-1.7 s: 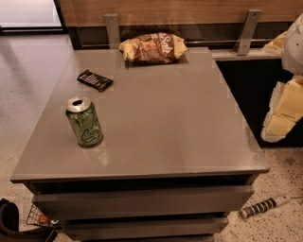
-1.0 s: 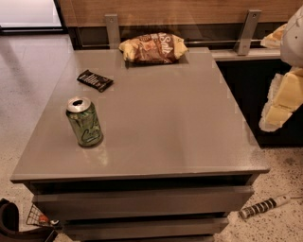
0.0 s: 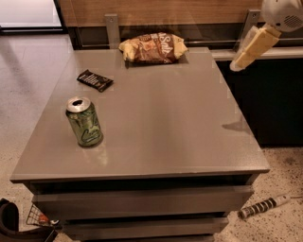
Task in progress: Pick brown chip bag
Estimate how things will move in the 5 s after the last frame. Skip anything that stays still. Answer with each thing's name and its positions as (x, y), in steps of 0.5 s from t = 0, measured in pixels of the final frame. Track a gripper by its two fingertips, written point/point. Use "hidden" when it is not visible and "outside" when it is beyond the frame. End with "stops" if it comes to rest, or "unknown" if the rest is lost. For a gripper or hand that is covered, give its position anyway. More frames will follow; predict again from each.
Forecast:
robot gripper with yellow fingers: (234, 69)/(256, 0) (229, 68)/(251, 0) (224, 68)/(247, 0) (205, 81)/(215, 18) (191, 90)/(203, 32) (182, 85)/(192, 30) (174, 79)/(182, 27) (173, 78)/(181, 25) (171, 74)/(177, 21) (167, 71)/(172, 19) (162, 71)/(168, 20)

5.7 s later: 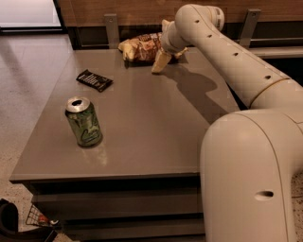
robot gripper with yellow fingers: (154, 72)/(163, 21) (153, 71)/(163, 21) (152, 71)/(162, 21) (152, 71)/(162, 21) (152, 71)/(162, 21) (152, 71)/(162, 21) (152, 71)/(162, 21) (152, 71)/(162, 21) (155, 63)/(165, 9) (157, 52)/(169, 2) (159, 49)/(171, 0)

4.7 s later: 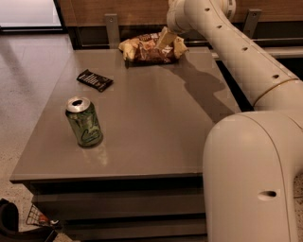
brown chip bag: (153, 48) (153, 48) (153, 48) (153, 48) (153, 48) (153, 48) (154, 45) (154, 45) (154, 45) (160, 42) (164, 37)
robot gripper with yellow fingers: (158, 48)/(170, 0) (160, 51)/(173, 0) (162, 56)/(174, 2) (160, 60)/(173, 8) (155, 66)/(166, 17) (152, 61)/(158, 30) (150, 51)/(154, 39) (150, 50)/(154, 41) (150, 51)/(154, 42) (156, 41)/(159, 33) (163, 26)/(165, 18)

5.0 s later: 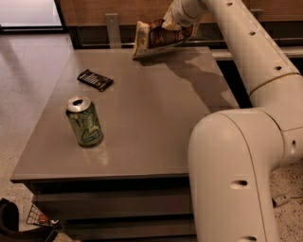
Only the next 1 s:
brown chip bag: (164, 37) (169, 22) (174, 9)
robot gripper with yellow fingers: (163, 26)/(165, 18) (164, 15)/(166, 6) outside

